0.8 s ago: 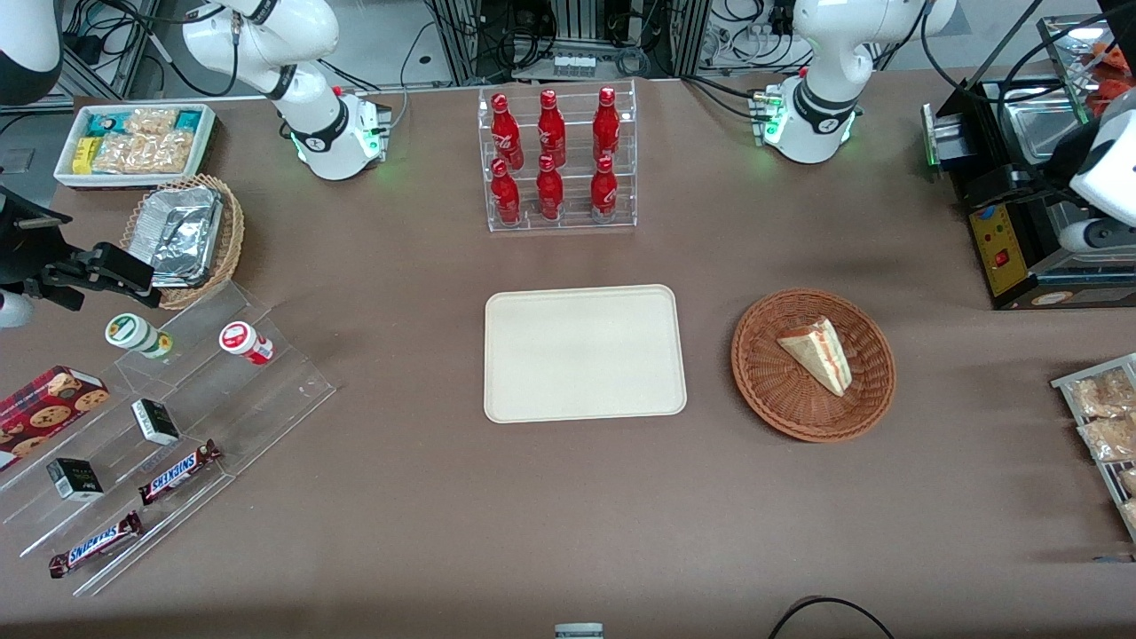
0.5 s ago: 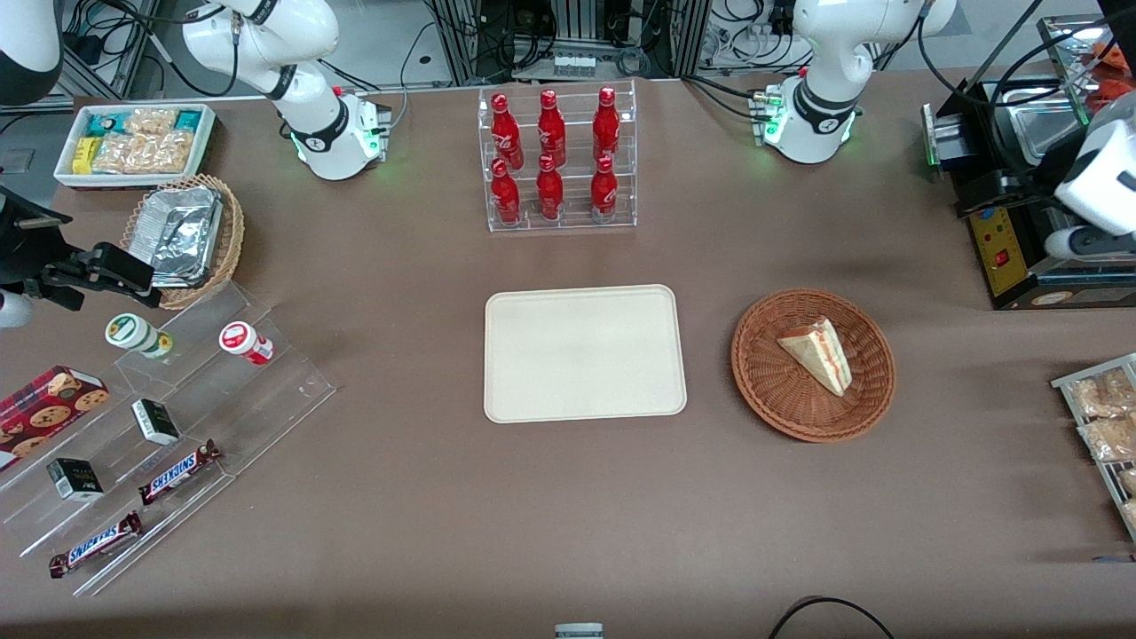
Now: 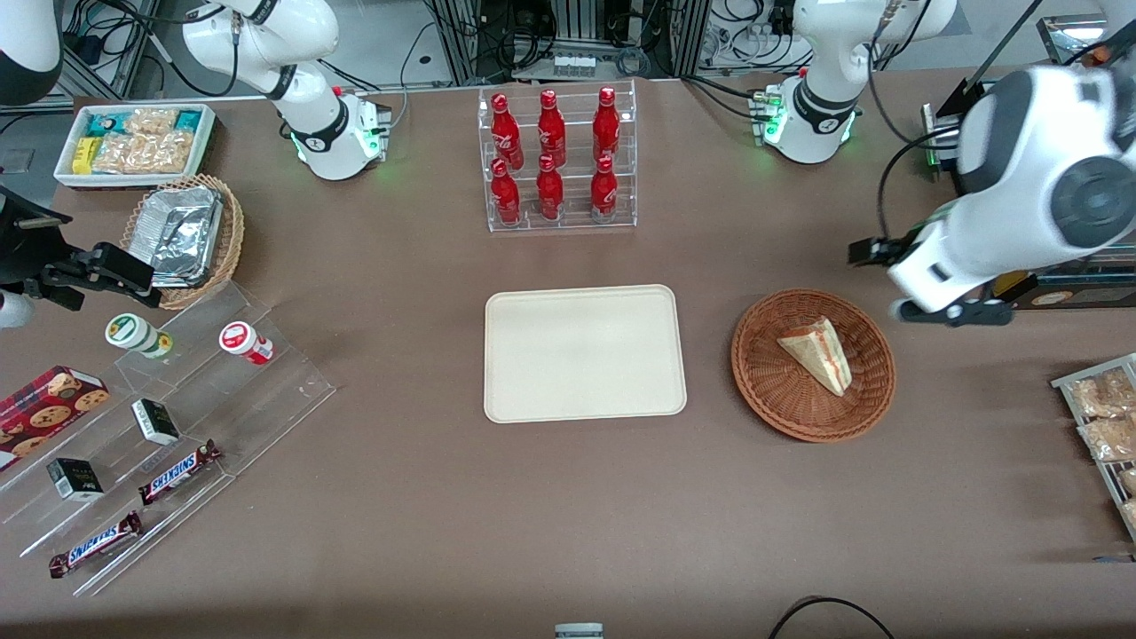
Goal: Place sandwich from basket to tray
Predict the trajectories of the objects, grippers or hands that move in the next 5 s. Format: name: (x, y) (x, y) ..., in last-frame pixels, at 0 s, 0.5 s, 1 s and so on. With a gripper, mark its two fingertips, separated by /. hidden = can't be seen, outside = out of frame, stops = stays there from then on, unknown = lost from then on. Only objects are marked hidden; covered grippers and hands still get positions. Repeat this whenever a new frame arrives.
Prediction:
triangular sandwich: (818, 353) (818, 353) (818, 353) (818, 353) (818, 353) (818, 353) (817, 350) (795, 344) (723, 345) (642, 352) (611, 355)
gripper: (859, 260)/(923, 261) (814, 307)/(869, 308) (802, 331)/(848, 315) (806, 347)/(839, 315) (804, 352)/(833, 318) (803, 348)/(822, 323) (814, 339)/(820, 333) (799, 314)/(808, 310) (721, 313)/(729, 311) (632, 321)/(639, 319) (591, 332)/(598, 330)

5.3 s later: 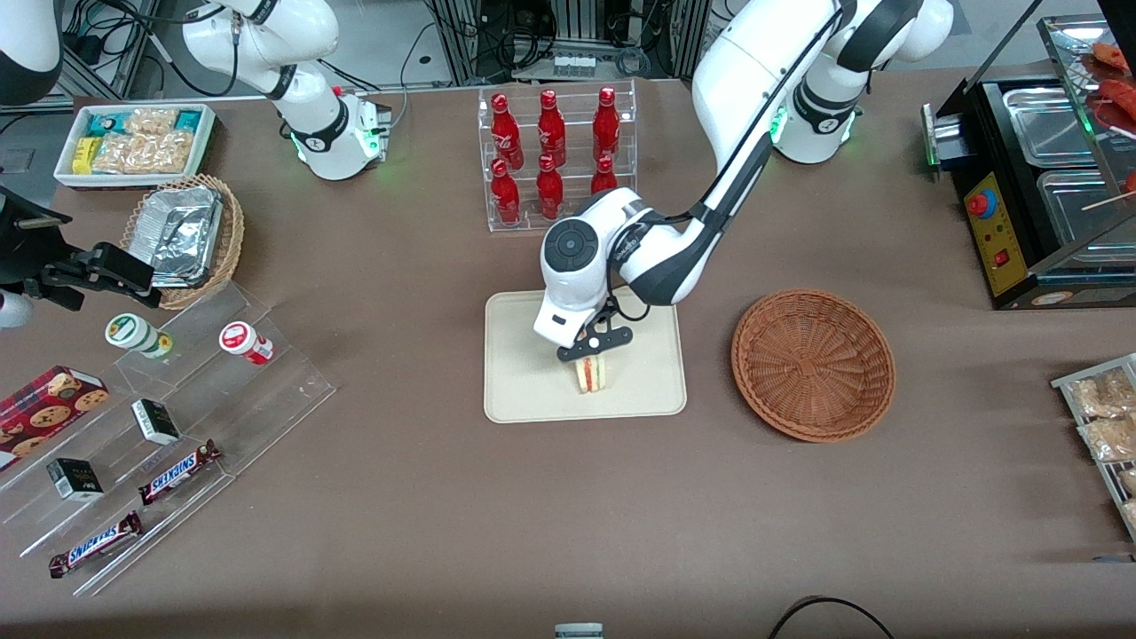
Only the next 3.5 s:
gripper: (581, 331)/(587, 329) (566, 331)/(591, 323) (559, 329)/(606, 314) (603, 310)/(655, 293) (654, 328)/(707, 310) (727, 321)/(785, 305) (811, 276)/(877, 267) (913, 213)/(987, 213)

